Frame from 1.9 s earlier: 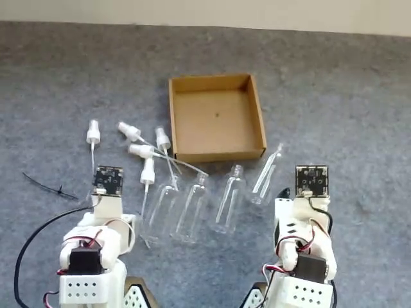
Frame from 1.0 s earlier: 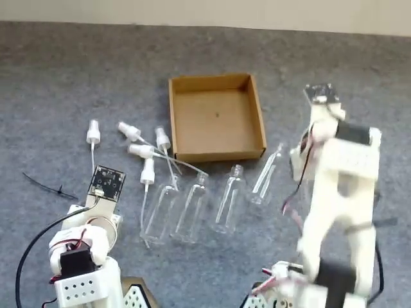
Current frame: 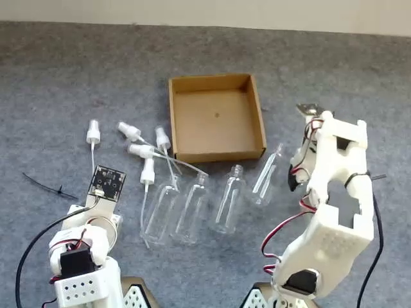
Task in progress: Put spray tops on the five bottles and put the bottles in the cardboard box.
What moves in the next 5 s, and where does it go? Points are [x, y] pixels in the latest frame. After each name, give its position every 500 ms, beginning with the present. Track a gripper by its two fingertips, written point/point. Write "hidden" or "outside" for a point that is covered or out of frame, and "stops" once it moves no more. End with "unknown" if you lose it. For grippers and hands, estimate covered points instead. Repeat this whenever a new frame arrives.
clear plastic bottle: hidden hidden hidden hidden hidden hidden hidden hidden [231, 163] [232, 171] [233, 173]
white spray top: [93, 151] [93, 151] [93, 151] [93, 151] [93, 151] [93, 151] hidden [59, 132] [113, 80] [202, 50] [239, 64]
left gripper: [96, 221]/[102, 223] [97, 219]/[103, 221] [80, 203]/[88, 205] [76, 168]/[91, 168] [82, 138]/[104, 134] [87, 134]/[104, 131] [79, 128]/[91, 127] [53, 108]/[66, 107] [101, 50]/[123, 47] [194, 14]/[222, 16] [239, 29]/[267, 33]
right gripper: [292, 190]/[319, 193] [329, 156]/[351, 161] [318, 159]/[342, 161] [308, 167]/[333, 167] [307, 171]/[331, 170] [306, 172]/[330, 171] [299, 162]/[324, 160] [284, 139]/[310, 133] [218, 142]/[246, 130] [207, 151]/[236, 138] [208, 152]/[237, 139]

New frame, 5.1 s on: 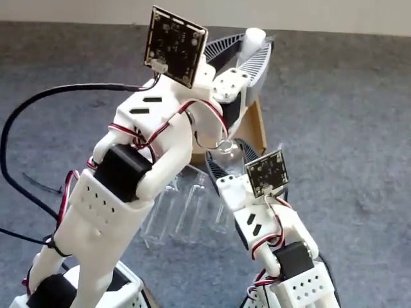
clear plastic bottle: [234, 173] [234, 173] [233, 174] [233, 173] [234, 173] [234, 173] [234, 173] [227, 151] [213, 133] [188, 122] [185, 129]
white spray top: [244, 69] [245, 83] [227, 134] [222, 147] [223, 148] [226, 148] [225, 150] [216, 122] [202, 104] [175, 89] [174, 95]
left gripper: [245, 35]/[272, 39] [245, 52]/[270, 58] [217, 111]/[241, 118] [199, 114]/[227, 123] [184, 105]/[215, 113] [195, 103]/[224, 108] [199, 105]/[225, 112] [154, 129]/[175, 136] [133, 147]/[156, 155] [147, 152]/[174, 164] [155, 150]/[183, 162]
right gripper: [208, 152]/[237, 139] [208, 152]/[237, 139] [207, 153]/[236, 140] [208, 152]/[236, 139] [208, 152]/[236, 139] [209, 153]/[238, 141] [208, 152]/[236, 139] [200, 130]/[228, 118] [189, 117]/[215, 107] [163, 103]/[189, 92] [159, 110]/[186, 99]

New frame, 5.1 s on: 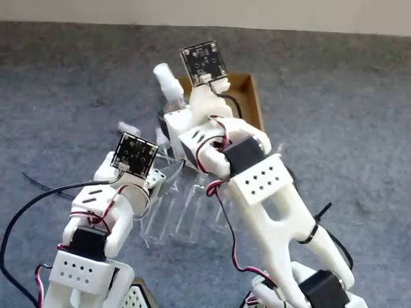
clear plastic bottle: [186, 132] [193, 130] [207, 89] [198, 87] [187, 86] hidden hidden [186, 89] stops
clear plastic bottle: [267, 176] [267, 176] hidden [267, 176] [267, 176] [267, 176] [267, 176] [267, 176] [267, 176] [268, 176] [280, 179]
white spray top: [175, 98] [184, 98] [204, 60] [194, 62] [182, 65] hidden hidden [184, 69] stops
left gripper: [156, 150]/[184, 161] [149, 147]/[177, 157] [119, 142]/[149, 148] stops
right gripper: [160, 112]/[187, 101] [170, 117]/[196, 106] [187, 64]/[213, 58] [179, 66]/[203, 60] [169, 73]/[195, 65] [164, 66]/[194, 57] [164, 47]/[195, 40] [196, 66]/[226, 60] [265, 74]/[296, 74] [260, 152]/[288, 153] [268, 180]/[295, 182]

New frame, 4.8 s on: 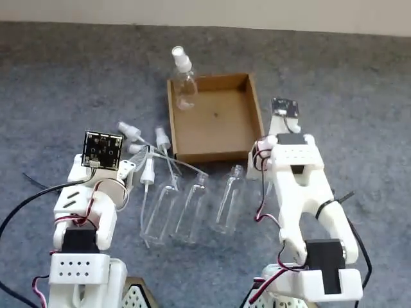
clear plastic bottle: [268, 176] [298, 183] [327, 190] [334, 189] [335, 189] [336, 187] [337, 184] [338, 178] [330, 185] [323, 194] [320, 193]
left gripper: [119, 142]/[149, 148] [120, 149]/[150, 155] [122, 155]/[152, 162] [124, 170]/[154, 177] [125, 172]/[155, 179] [125, 171]/[155, 178] [121, 170]/[151, 176] [100, 160]/[132, 162] [89, 162]/[115, 162] [101, 142]/[121, 135] [119, 133]/[135, 121]
right gripper: [255, 176]/[283, 178] [286, 186]/[312, 188] [318, 196]/[340, 199] [324, 190]/[348, 194] [324, 181]/[350, 186] [323, 182]/[349, 187] [322, 184]/[347, 188] [322, 176]/[347, 181] [313, 179]/[338, 180] [305, 186]/[330, 185] [302, 185]/[328, 184]

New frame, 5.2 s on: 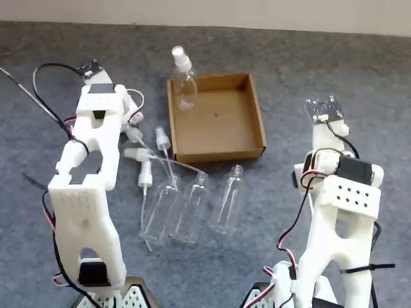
clear plastic bottle: [320, 193] [320, 193] [311, 175] [272, 153] [222, 166] [223, 172] stops
white spray top: [143, 145] [140, 131] [114, 103] [120, 86] [183, 75] [224, 69] [229, 64] [227, 45] [220, 63] [222, 74] [224, 63]
left gripper: [123, 137]/[138, 125] [122, 118]/[135, 109] [97, 87]/[110, 80] [100, 59]/[120, 53] [166, 31]/[194, 27] [216, 26]/[244, 28] [222, 20]/[250, 22] [216, 4]/[245, 5] [213, 19]/[241, 21] [217, 33]/[242, 36] [219, 17]/[246, 17]
right gripper: [302, 185]/[328, 184] [302, 185]/[328, 184] [292, 162]/[319, 157] [244, 130]/[274, 120] [197, 147]/[225, 133] [198, 151]/[227, 137] stops

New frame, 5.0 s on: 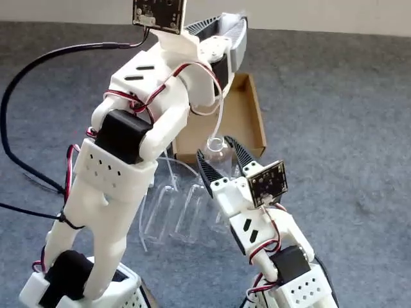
clear plastic bottle: [223, 172] [223, 172] [223, 172] [222, 174] [223, 172] [222, 173] [222, 173] [227, 170] [243, 151] [235, 135] [233, 138]
white spray top: [224, 63] [226, 69] [225, 83] [219, 130] [215, 142] [215, 145] [216, 147] [221, 142] [239, 120] [228, 100] [229, 103]
left gripper: [219, 17]/[246, 17] [221, 23]/[247, 25] [220, 40]/[245, 43] [207, 98]/[231, 103] [198, 104]/[226, 112] [198, 86]/[224, 91] [202, 105]/[227, 111] [142, 97]/[166, 98] [119, 151]/[141, 156] [126, 159]/[149, 165] [127, 158]/[152, 163]
right gripper: [198, 151]/[227, 137] [198, 151]/[227, 137] [198, 151]/[227, 137] [197, 154]/[226, 140] [198, 152]/[226, 138] [197, 153]/[225, 139] [197, 154]/[225, 140] [202, 148]/[231, 136] [219, 125]/[251, 116] [212, 110]/[241, 103] [214, 114]/[242, 108]

